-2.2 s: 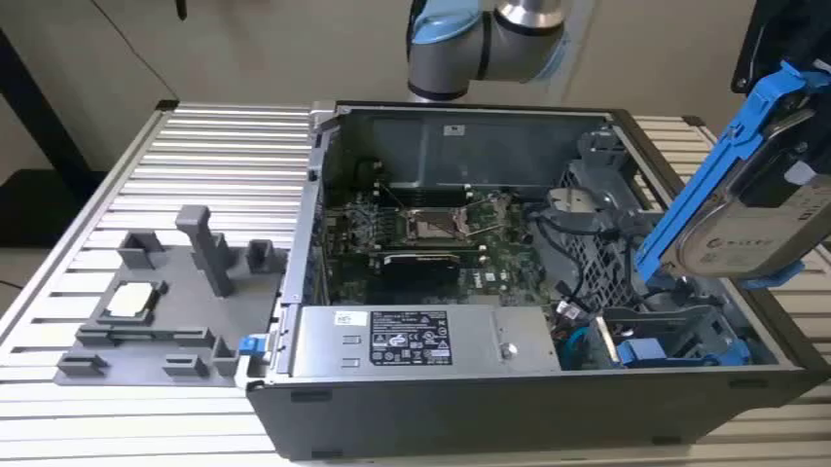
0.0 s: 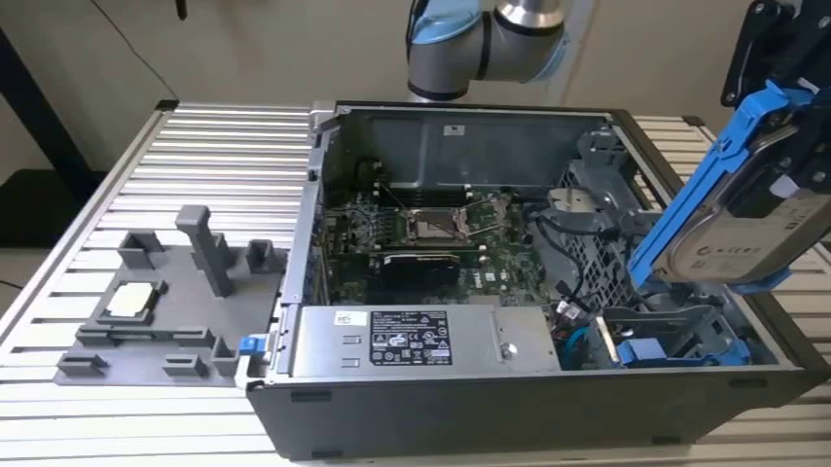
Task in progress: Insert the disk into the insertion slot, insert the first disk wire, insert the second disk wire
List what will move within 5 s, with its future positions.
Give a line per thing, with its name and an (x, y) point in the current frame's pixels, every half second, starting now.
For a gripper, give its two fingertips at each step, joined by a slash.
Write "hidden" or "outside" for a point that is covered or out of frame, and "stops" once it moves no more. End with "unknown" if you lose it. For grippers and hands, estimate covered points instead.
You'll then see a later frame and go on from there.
hard disk in blue caddy: (739, 200) (735, 205) (730, 210) (726, 216) (721, 222) (715, 231) (709, 240) (703, 249) (698, 258) (693, 266) (689, 272)
gripper: (723, 186)/(745, 211) (719, 192)/(740, 216) (715, 197)/(735, 221) (711, 203)/(731, 227) (706, 210)/(726, 234) (701, 217)/(721, 241) (697, 226)/(717, 250) (693, 234)/(712, 258) (689, 243)/(708, 266) (689, 249)/(707, 273) (687, 255)/(704, 278)

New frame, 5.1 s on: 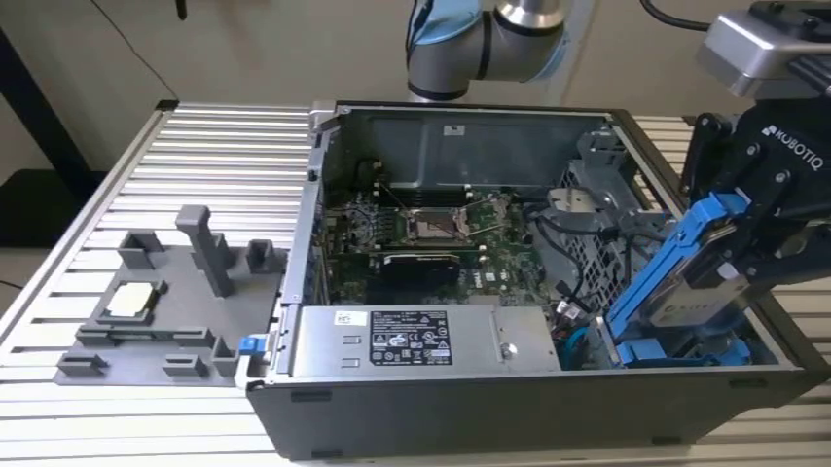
hard disk in blue caddy: (688, 274) (685, 279) (681, 284) (677, 291) (673, 298) (668, 304) (665, 309) (656, 328) (647, 348) stops
gripper: (686, 256)/(703, 280) (681, 261)/(698, 284) (677, 265)/(694, 288) (673, 271)/(689, 295) (668, 278)/(683, 301) (664, 284)/(678, 307) (664, 284)/(678, 307) (661, 278)/(682, 312) (660, 276)/(684, 314) (660, 276)/(684, 314) (658, 269)/(681, 306)

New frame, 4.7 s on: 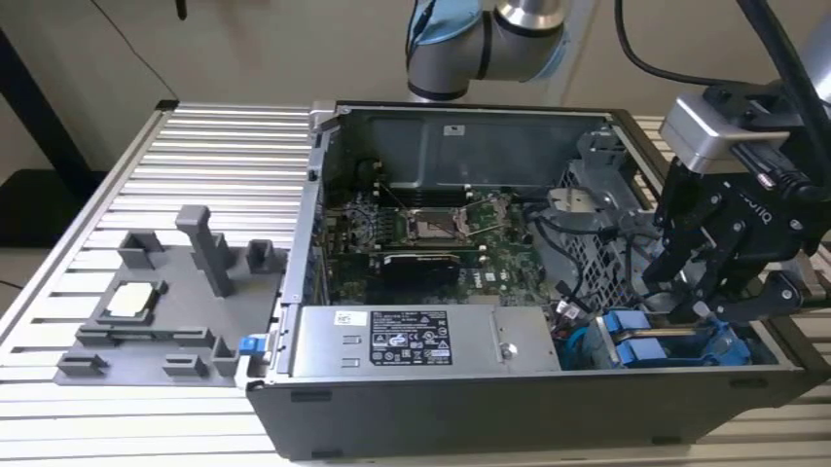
gripper: (660, 276)/(684, 314) (657, 263)/(678, 300) (656, 247)/(675, 284) (660, 238)/(679, 275) (662, 228)/(680, 265) (668, 227)/(686, 265) (679, 229)/(698, 267) (696, 230)/(716, 268) (703, 231)/(723, 269) stops

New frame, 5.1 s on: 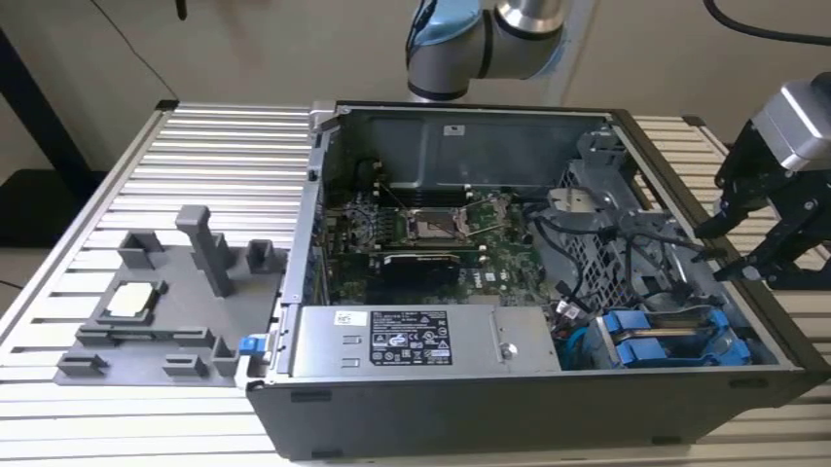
black disk cable with connector: (660, 250) (660, 250) (660, 250) (660, 250) (660, 250) (660, 254) (661, 258) (661, 261) (660, 264) stops
gripper: (707, 231)/(727, 270) (709, 236)/(724, 265) (713, 246)/(718, 256) (713, 246)/(718, 256) (713, 246)/(718, 256) (716, 253)/(722, 263) (715, 262)/(721, 271) (714, 269)/(720, 279) (713, 278)/(719, 287) (708, 283)/(714, 292) (707, 288)/(713, 297)

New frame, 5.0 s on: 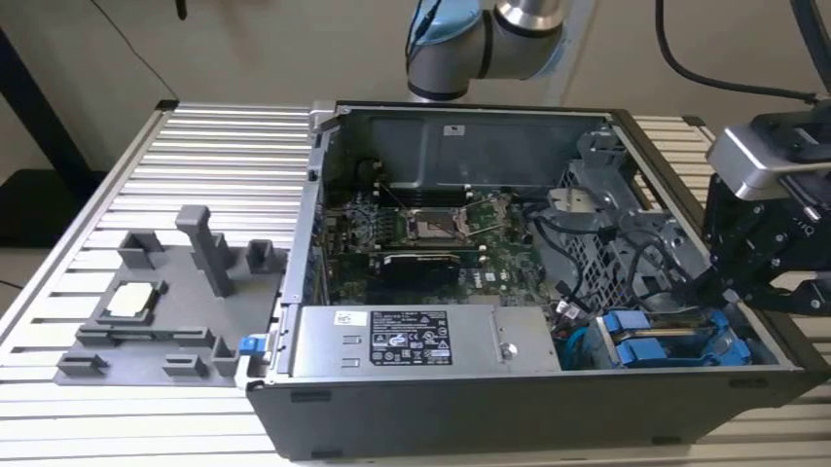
gripper: (707, 288)/(713, 297) (706, 288)/(712, 297) (701, 291)/(707, 300) (697, 296)/(703, 305) stops

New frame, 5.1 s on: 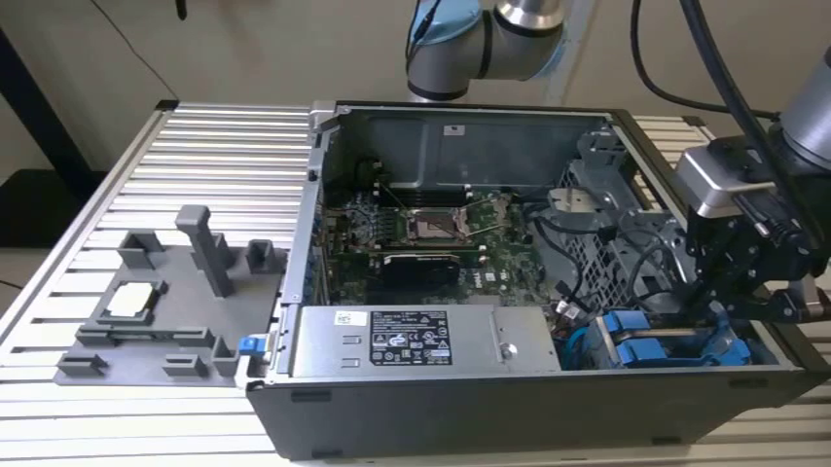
gripper: (697, 299)/(703, 308) (694, 302)/(700, 311) (693, 303)/(699, 312) (691, 300)/(701, 315) (697, 293)/(708, 308) (710, 278)/(722, 294) (718, 268)/(731, 284) (715, 263)/(727, 279) (706, 253)/(717, 269) (698, 250)/(709, 266) (685, 233)/(694, 248)

